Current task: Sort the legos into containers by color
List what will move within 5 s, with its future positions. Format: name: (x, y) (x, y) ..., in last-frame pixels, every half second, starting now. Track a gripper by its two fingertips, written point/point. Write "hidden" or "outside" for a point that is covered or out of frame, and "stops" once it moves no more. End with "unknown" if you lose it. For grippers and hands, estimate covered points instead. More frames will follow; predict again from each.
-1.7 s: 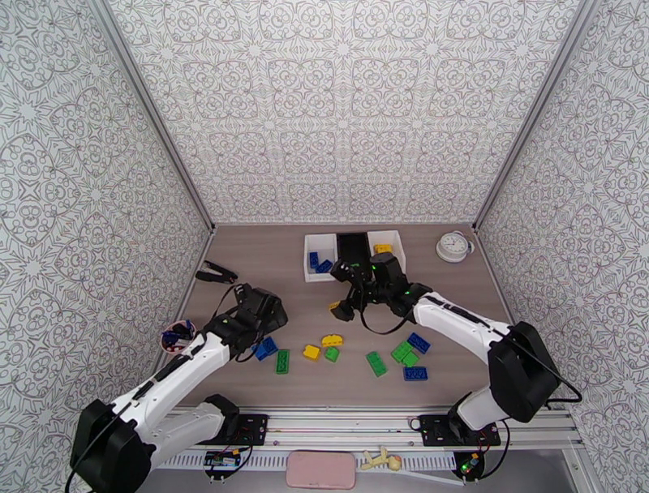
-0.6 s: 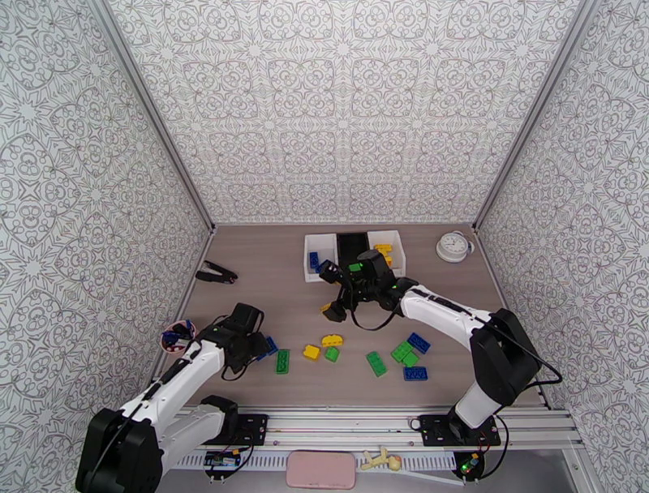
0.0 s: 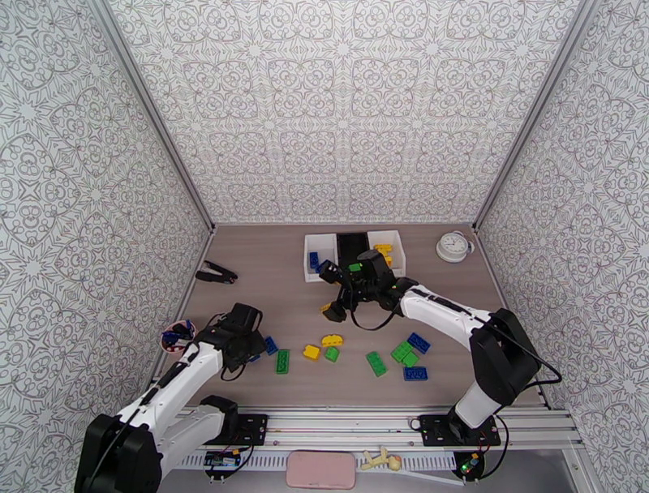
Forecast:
small blue lego brick: (255, 355) (254, 355) hidden hidden hidden hidden hidden hidden (329, 250) stops
left gripper: (244, 358)/(263, 350) (246, 358)/(261, 351) (250, 339)/(265, 333) (284, 284)/(297, 281) (312, 252)/(325, 249) (311, 249)/(334, 246) (292, 278)/(318, 274) (271, 314)/(296, 308) (255, 343)/(277, 336) (259, 346)/(276, 339) (263, 338)/(277, 333)
right gripper: (321, 309)/(330, 276) (321, 309)/(330, 276) (322, 309)/(330, 275) (327, 298)/(341, 268) (334, 290)/(355, 263) (336, 285)/(355, 259) (331, 291)/(345, 263) (323, 299)/(335, 269) (317, 306)/(327, 274) stops

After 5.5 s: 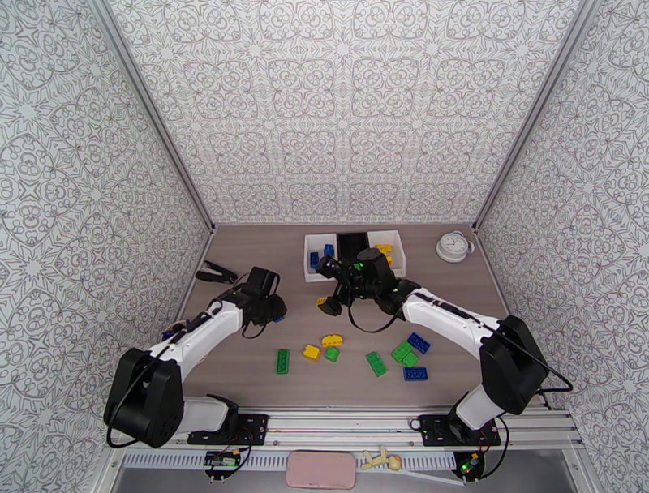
blue lego brick: (277, 313) hidden hidden (321, 258) stops
small green lego brick: (332, 354) (332, 354) (332, 354) (332, 354) (332, 354) (332, 354) (332, 354) (332, 354) (333, 349) (341, 322) (348, 294)
left gripper: (270, 314)/(284, 309) (300, 259)/(313, 257) (314, 241)/(327, 239) (307, 244)/(332, 241) (288, 243)/(317, 243) (266, 276)/(297, 278) (262, 281)/(293, 283) (258, 286)/(290, 288) (257, 290)/(289, 293) (266, 291)/(297, 296) (274, 292)/(305, 299)
right gripper: (317, 301)/(328, 270) (326, 296)/(339, 267) (329, 293)/(346, 264) (331, 287)/(350, 260) (332, 312)/(343, 281) (337, 363)/(337, 330) (334, 364)/(334, 335) (331, 365)/(332, 340) (330, 360)/(332, 339) (337, 331)/(342, 313) (343, 301)/(352, 288)

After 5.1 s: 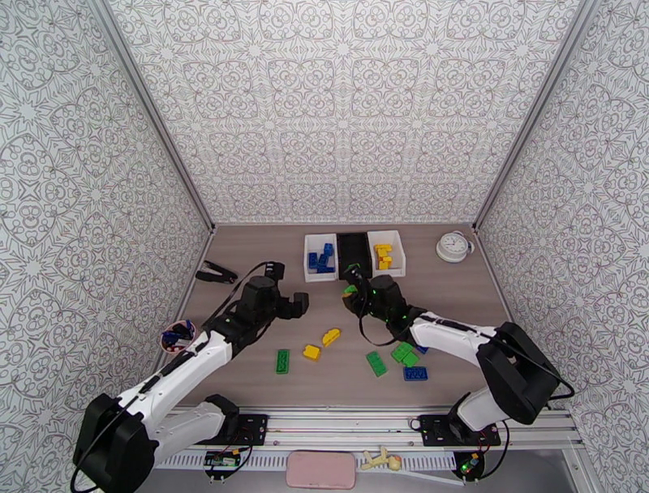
small green lego brick: (350, 289) hidden hidden hidden (355, 253) stops
left gripper: (276, 292)/(306, 299) (283, 293)/(313, 303) (291, 295)/(319, 307) (287, 307)/(315, 317) (275, 331)/(304, 335) (272, 345)/(300, 346) (273, 353)/(298, 352) (276, 356)/(292, 356) (277, 345)/(293, 345) (304, 285)/(318, 288) (321, 255)/(335, 258)
right gripper: (345, 295)/(354, 283) (344, 278)/(357, 267) (342, 262)/(359, 251) (342, 259)/(362, 245) (342, 277)/(360, 255) (341, 283)/(358, 259) (342, 284)/(359, 260) (344, 286)/(363, 263) (345, 286)/(366, 263) (351, 285)/(373, 263) (358, 284)/(381, 263)

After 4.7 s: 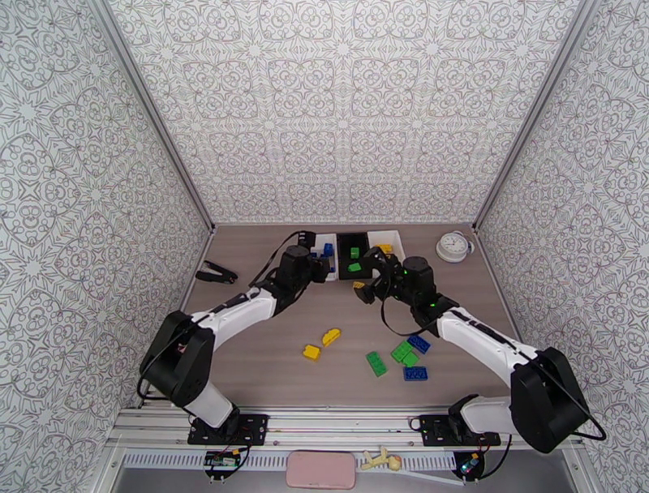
long green lego brick: (376, 363) (376, 363) (376, 363) (376, 363) (376, 363) (376, 363) (376, 363) (376, 363) (376, 363) (373, 357) (363, 320)
left gripper: (314, 262)/(328, 265) (326, 251)/(340, 254) (337, 240)/(352, 243) (338, 240)/(356, 245) (336, 241)/(358, 250) (344, 281)/(364, 304) (337, 309)/(353, 346) (321, 322)/(333, 368) (316, 329)/(327, 376) (315, 327)/(327, 374) (306, 317)/(326, 360)
right gripper: (354, 285)/(376, 263) (360, 284)/(384, 263) (367, 282)/(391, 264) (373, 284)/(399, 269) (379, 287)/(408, 276) (390, 305)/(420, 297) (385, 329)/(413, 319) (368, 352)/(393, 340) (364, 361)/(384, 352) (365, 357)/(380, 351) (358, 322)/(372, 316)

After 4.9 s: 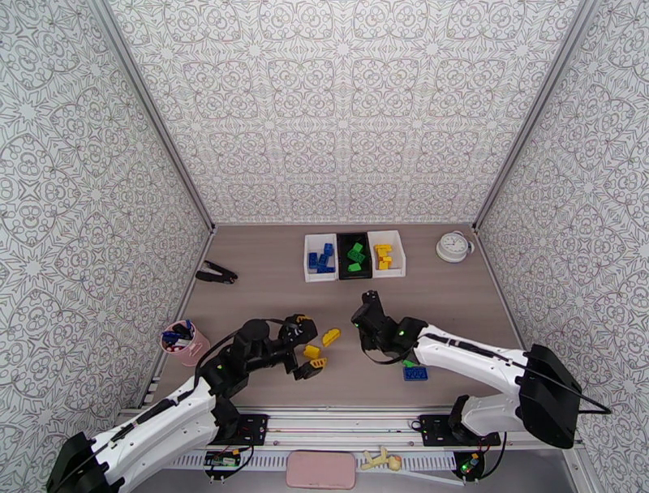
long green lego brick: (362, 331) (368, 276) (357, 250) (349, 254) (347, 257) stops
bright green lego brick: hidden (402, 352) (402, 352) (402, 352) (402, 352) (402, 352) (402, 352) (402, 352) (402, 352) (402, 353) (391, 325)
left gripper: (307, 319)/(327, 362) (300, 309)/(325, 349) (296, 303)/(325, 341) (297, 301)/(326, 339) (309, 307)/(330, 348) (323, 316)/(335, 359) (330, 321)/(338, 365) (334, 323)/(340, 368) (334, 323)/(340, 368) (334, 323)/(340, 368) (327, 314)/(339, 355)
right gripper: (357, 333)/(371, 327) (362, 279)/(376, 274) (351, 253)/(364, 249) (344, 249)/(363, 245) (362, 270)/(384, 268) (386, 296)/(411, 298) (396, 320)/(420, 326) (396, 343)/(416, 353) (394, 344)/(412, 353) (396, 345)/(411, 351) (385, 317)/(400, 322)

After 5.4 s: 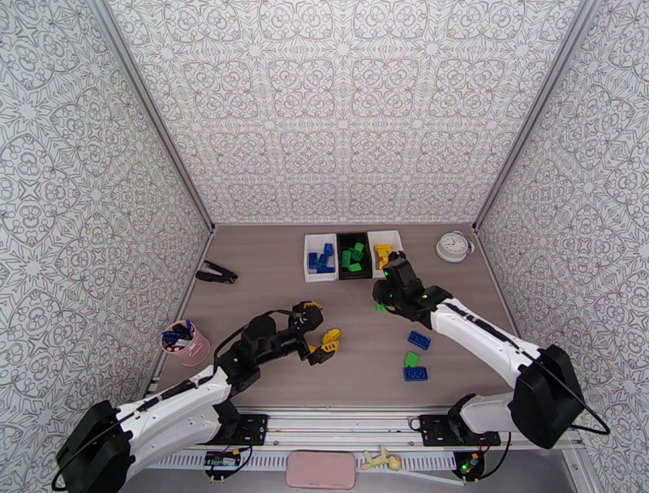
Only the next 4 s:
bright green lego brick: (383, 302) (361, 261) (356, 253) stops
left gripper: (321, 306)/(338, 345) (309, 302)/(329, 339) (303, 303)/(326, 338) (299, 305)/(324, 339) (315, 304)/(335, 335) (325, 316)/(341, 338) (327, 324)/(341, 339) (328, 328)/(339, 340) (332, 317)/(342, 327)
right gripper: (376, 294)/(391, 299) (355, 254)/(370, 259) (350, 251)/(371, 252) (350, 256)/(378, 255) (373, 291)/(404, 288) (384, 310)/(414, 301) (383, 314)/(414, 302) (381, 318)/(411, 304) (381, 320)/(411, 304)

